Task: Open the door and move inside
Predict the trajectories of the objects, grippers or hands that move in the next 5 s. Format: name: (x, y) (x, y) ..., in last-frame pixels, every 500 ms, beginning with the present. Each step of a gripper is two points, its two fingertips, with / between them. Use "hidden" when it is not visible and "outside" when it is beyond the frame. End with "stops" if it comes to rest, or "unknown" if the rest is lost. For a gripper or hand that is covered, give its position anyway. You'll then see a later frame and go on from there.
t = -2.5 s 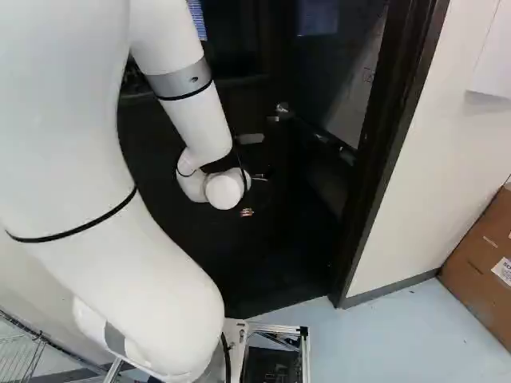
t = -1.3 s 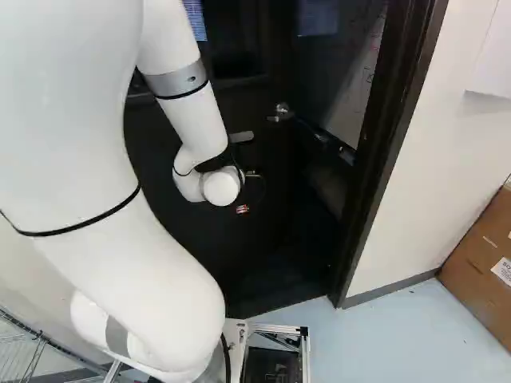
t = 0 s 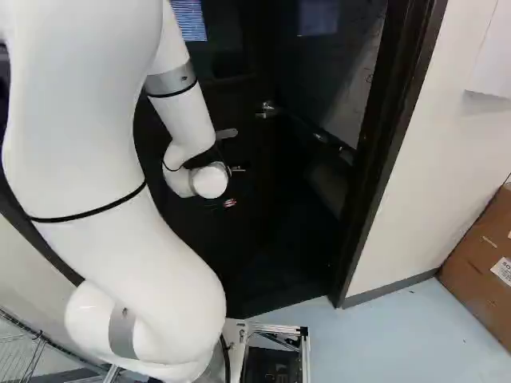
dark door with silver lever handle: (172, 148) (168, 146) (164, 146) (160, 144) (155, 143) (149, 142) (142, 141) (135, 140) (128, 139) (121, 139) (114, 138)
black robot gripper: (217, 151)/(244, 149) (215, 149)/(242, 148) (211, 147)/(237, 147) (205, 146)/(231, 146) (199, 146)/(225, 145) (193, 145)/(218, 143) (186, 144)/(210, 143) (179, 144)/(203, 142) (172, 144)/(196, 142) (166, 144)/(189, 141) (160, 144)/(183, 140)

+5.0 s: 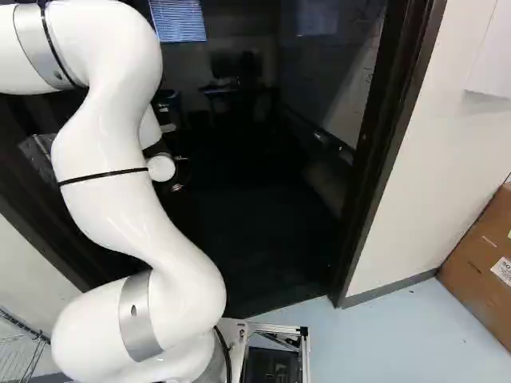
black robot gripper: (160, 144)/(183, 140) (157, 144)/(180, 140) (156, 144)/(179, 140) (156, 144)/(179, 140) (159, 143)/(182, 140) (168, 143)/(191, 139) (179, 142)/(202, 139) (188, 142)/(212, 140) (192, 142)/(216, 140) (195, 143)/(221, 141) (202, 149)/(230, 149)

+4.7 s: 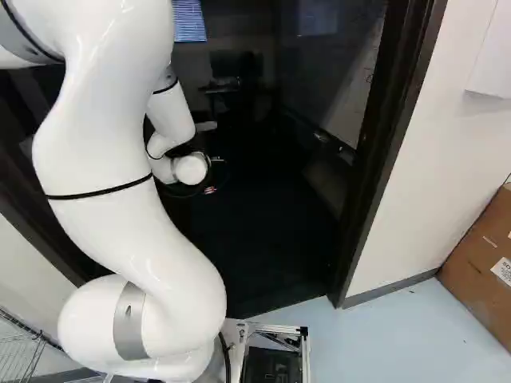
dark door with silver lever handle: (107, 138) (107, 138) (107, 138) (107, 138) (107, 138) (106, 138) (105, 139) (101, 141) (93, 147) (96, 155) (100, 165)
black robot gripper: (197, 144)/(224, 142) (204, 152)/(234, 153) (212, 160)/(245, 164) (214, 168)/(251, 173) (215, 172)/(254, 177) stops

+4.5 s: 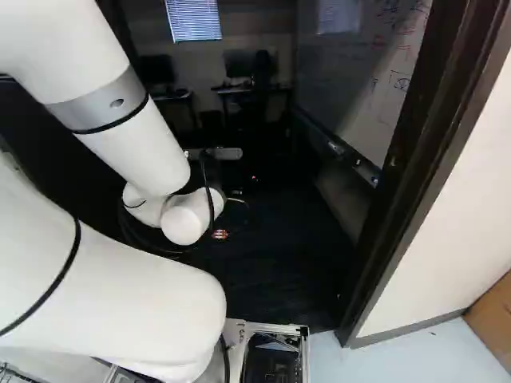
dark door with silver lever handle: (96, 155) (100, 165) (104, 177) (104, 190) (94, 199) (90, 207) (85, 215) (80, 224) (73, 235) (65, 249) (57, 263)

